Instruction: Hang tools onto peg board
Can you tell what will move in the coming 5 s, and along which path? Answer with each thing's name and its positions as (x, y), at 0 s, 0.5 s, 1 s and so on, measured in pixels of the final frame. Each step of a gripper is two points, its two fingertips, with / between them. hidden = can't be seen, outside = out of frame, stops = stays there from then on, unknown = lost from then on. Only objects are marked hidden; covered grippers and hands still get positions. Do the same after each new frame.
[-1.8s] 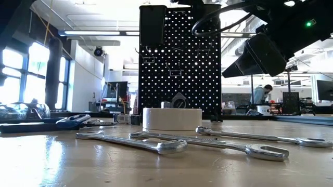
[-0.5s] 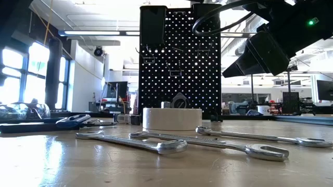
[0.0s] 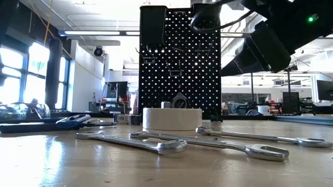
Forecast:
small silver metal socket: (166, 111) (166, 111) (166, 111) (166, 111) (166, 111) (166, 111) (166, 111) (166, 111) (168, 91) (172, 56) (185, 23)
robot's left gripper: outside outside outside outside (96, 13)/(92, 10) (92, 20)/(89, 16) (92, 21)/(88, 17) (92, 20)/(89, 16) (92, 20)/(89, 16) (94, 24)/(91, 21) (99, 31)/(96, 29)
robot's right gripper: (221, 72)/(224, 69) (188, 76)/(193, 76) (170, 88)/(175, 88) (167, 91)/(172, 91) (167, 102)/(172, 103) (165, 102)/(170, 102) (162, 106)/(167, 106) (162, 104)/(165, 104) (159, 101)/(162, 101) (169, 49)/(172, 51) outside

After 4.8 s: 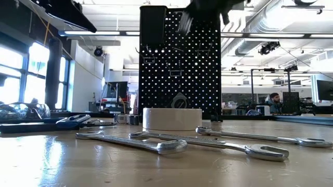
robot's left gripper: (96, 30)/(93, 28) (102, 35)/(99, 33) (106, 36)/(103, 34) (106, 36)/(103, 34) (106, 35)/(103, 34) (106, 35)/(103, 33) (106, 35)/(103, 33) (106, 35)/(103, 33) (106, 35)/(102, 34) (104, 38)/(100, 37) (70, 51)/(63, 47)
robot's right gripper: (188, 10)/(189, 13) outside outside outside (207, 5)/(210, 6) (206, 11)/(208, 12) (207, 13)/(210, 14) (207, 13)/(211, 14) (206, 11)/(211, 12) outside outside

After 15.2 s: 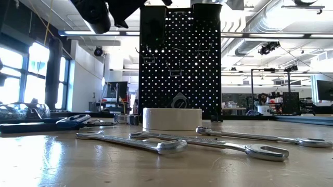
robot's left gripper: outside outside (199, 1)/outside (202, 10)/outside (203, 14)/(199, 2) (203, 14)/(199, 3) (203, 14)/(199, 3) (203, 14)/(199, 3) (203, 14)/(199, 3) (203, 15)/(199, 3) (187, 13)/(182, 3)
robot's right gripper: outside outside outside outside outside outside (210, 2)/(211, 3) (210, 3)/(212, 5) (211, 4)/(214, 6) (210, 1)/(213, 3) outside

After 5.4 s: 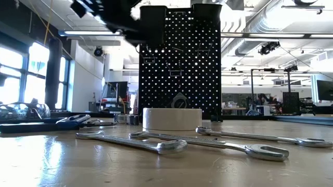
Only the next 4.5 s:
robot's left gripper: (148, 41)/(138, 31) (95, 72)/(78, 59) (53, 72)/(24, 57) (22, 32)/outside outside outside outside outside outside outside
robot's right gripper: outside outside/(240, 5) (248, 26)/(239, 31) (243, 29)/(234, 35) (240, 27)/(232, 33) (237, 24)/(230, 30) (236, 21)/(228, 28) (237, 21)/(229, 27) (241, 17)/(232, 24) (240, 16)/(231, 23)

